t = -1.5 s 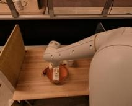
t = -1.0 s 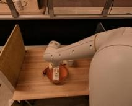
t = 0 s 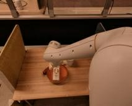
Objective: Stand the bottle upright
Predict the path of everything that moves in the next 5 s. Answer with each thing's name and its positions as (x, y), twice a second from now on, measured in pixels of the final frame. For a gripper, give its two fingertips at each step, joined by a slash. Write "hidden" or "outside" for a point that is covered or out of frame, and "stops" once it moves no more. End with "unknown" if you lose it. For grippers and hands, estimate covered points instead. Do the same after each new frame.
robot's right gripper: (51, 69)/(65, 64) (51, 69)/(65, 64) (51, 63)/(65, 59) (52, 60)/(66, 58) (54, 61)/(68, 59) (54, 61)/(68, 59) (53, 61)/(67, 59) (51, 58)/(64, 59) (51, 57)/(63, 59) (50, 60)/(63, 61) (51, 61)/(64, 63)

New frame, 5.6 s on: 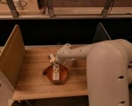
white labelled bottle: (56, 71) (56, 71) (56, 71) (55, 71) (54, 71) (53, 69) (54, 67) stops
robot's right gripper: (50, 63)/(63, 65) (52, 64)/(61, 65) (55, 65)/(57, 65) (55, 65)/(56, 65) (53, 62)/(54, 62) (52, 60)/(52, 60) (52, 57)/(53, 56) (52, 58)/(53, 58) (52, 59)/(53, 58) (51, 58)/(52, 57) (50, 58)/(51, 58)

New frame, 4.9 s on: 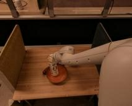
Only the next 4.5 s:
white labelled bottle: (54, 67) (55, 67) (56, 67) (55, 65) (54, 62) (52, 65) (53, 68) stops
robot's right gripper: (50, 58)/(51, 58) (50, 59)/(50, 59) (51, 60)/(51, 59) (53, 54)/(54, 54) (52, 54)/(52, 53) (50, 56)/(50, 56) (51, 59)/(51, 59) (51, 59)/(52, 58) (47, 62)/(55, 56) (46, 63)/(57, 55)

